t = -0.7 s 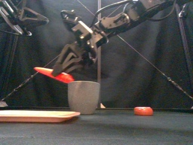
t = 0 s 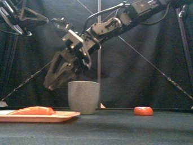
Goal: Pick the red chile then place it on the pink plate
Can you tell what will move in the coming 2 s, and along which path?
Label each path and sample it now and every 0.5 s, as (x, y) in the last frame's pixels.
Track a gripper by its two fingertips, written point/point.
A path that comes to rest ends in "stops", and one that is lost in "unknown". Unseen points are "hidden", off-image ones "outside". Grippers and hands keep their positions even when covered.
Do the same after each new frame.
right gripper: (46, 87)/(51, 89) (101, 22)/(101, 29) (121, 15)/(121, 20) (142, 9)/(142, 12) (153, 5)/(153, 7)

